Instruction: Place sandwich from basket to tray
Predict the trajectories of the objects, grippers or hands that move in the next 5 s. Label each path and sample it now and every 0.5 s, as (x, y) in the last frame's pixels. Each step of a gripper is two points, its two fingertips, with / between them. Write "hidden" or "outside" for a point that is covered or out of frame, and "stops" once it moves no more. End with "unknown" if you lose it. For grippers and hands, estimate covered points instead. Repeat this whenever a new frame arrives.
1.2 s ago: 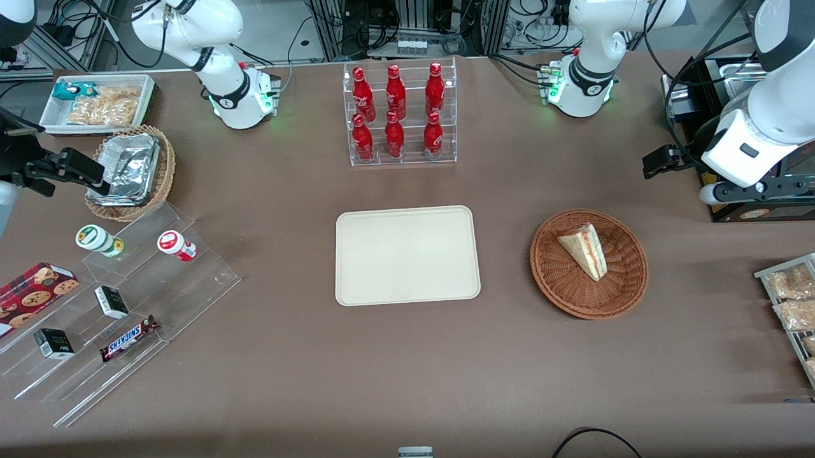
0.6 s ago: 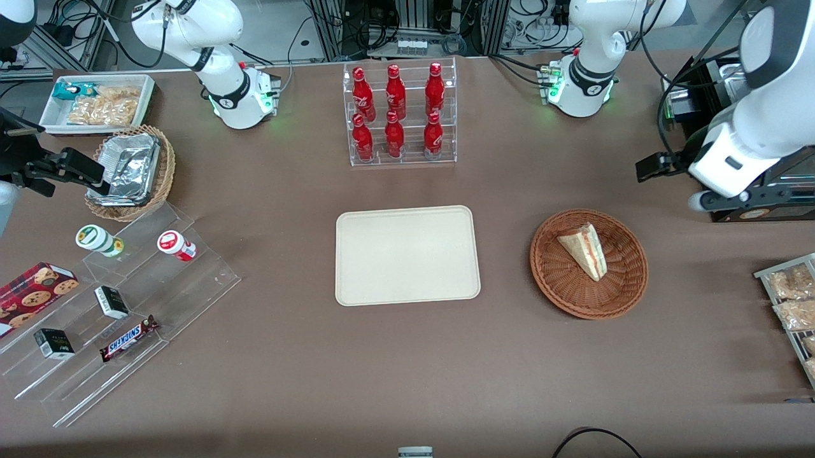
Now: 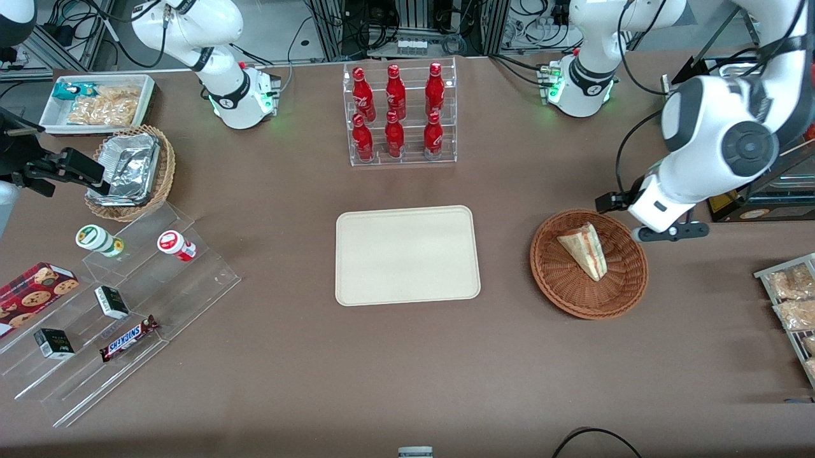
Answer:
wrapped triangular sandwich: (585, 251) (585, 251) (585, 251) (585, 251) (585, 252) (584, 256) (561, 258) (510, 258) (459, 259) (416, 261) (410, 263)
gripper: (602, 209)/(642, 205) (589, 221)/(625, 215) (579, 227)/(612, 217) (574, 237)/(602, 222) (569, 246)/(592, 228) (573, 248)/(584, 241) (562, 236)/(567, 234) (516, 231)/(523, 230) (449, 233)/(455, 232) (409, 242)/(415, 240) (404, 247)/(410, 246)

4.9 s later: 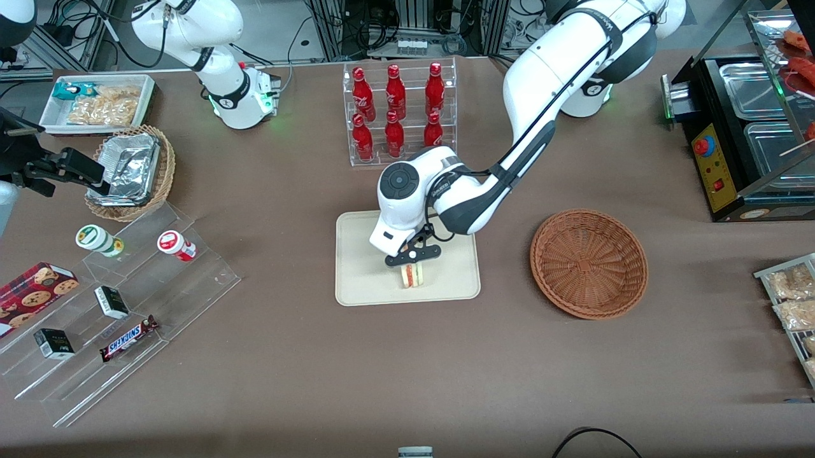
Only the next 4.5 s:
gripper: (406, 247)/(411, 246) (401, 244)/(406, 243) (396, 244)/(409, 242) (383, 245)/(418, 239) (424, 252)/(461, 239) (475, 258)/(511, 243) (523, 247)/(560, 230) (556, 216)/(598, 203) (584, 193)/(629, 187) (652, 168)/(700, 168)

